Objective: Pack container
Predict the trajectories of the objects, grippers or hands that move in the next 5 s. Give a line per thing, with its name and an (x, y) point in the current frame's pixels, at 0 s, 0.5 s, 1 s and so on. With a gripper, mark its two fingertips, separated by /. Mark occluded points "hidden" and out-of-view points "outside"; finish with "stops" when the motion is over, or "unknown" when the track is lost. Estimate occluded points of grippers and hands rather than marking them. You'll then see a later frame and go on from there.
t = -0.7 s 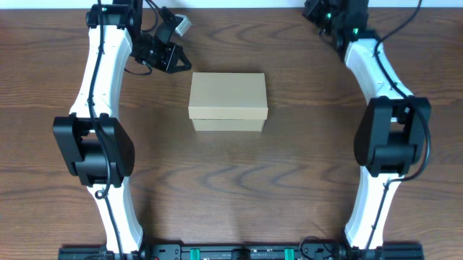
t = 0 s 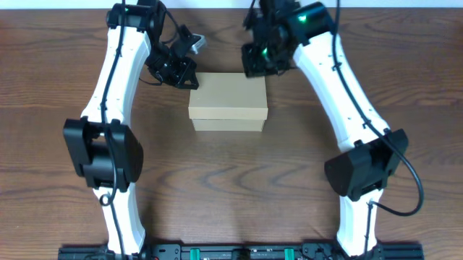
robot's left gripper: (196, 86)/(197, 87) (190, 96)/(191, 96) (202, 105)/(203, 106) (203, 120)/(203, 120) (203, 121)/(203, 121) (187, 108)/(188, 109) (188, 137)/(189, 138) (179, 136)/(210, 145) (177, 139)/(209, 149) (137, 159)/(174, 170) (148, 168)/(181, 179)
robot's right gripper: (248, 73)/(248, 73) (252, 98)/(252, 98) (259, 114)/(259, 114) (258, 115)/(258, 115) (258, 115)/(258, 115) (289, 113)/(289, 113) (318, 175)/(320, 175) (294, 191)/(329, 184) stops

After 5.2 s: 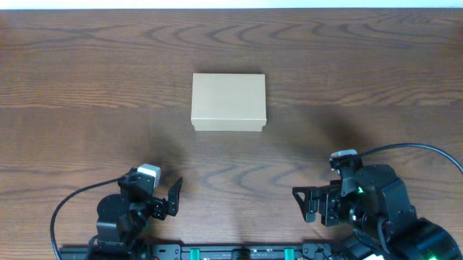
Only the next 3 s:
robot's right gripper: (294, 191)/(329, 184) (294, 191)/(329, 184) (294, 191)/(329, 184) (299, 194)/(334, 182) (297, 193)/(330, 180) (286, 197)/(316, 181) (286, 197)/(316, 181)

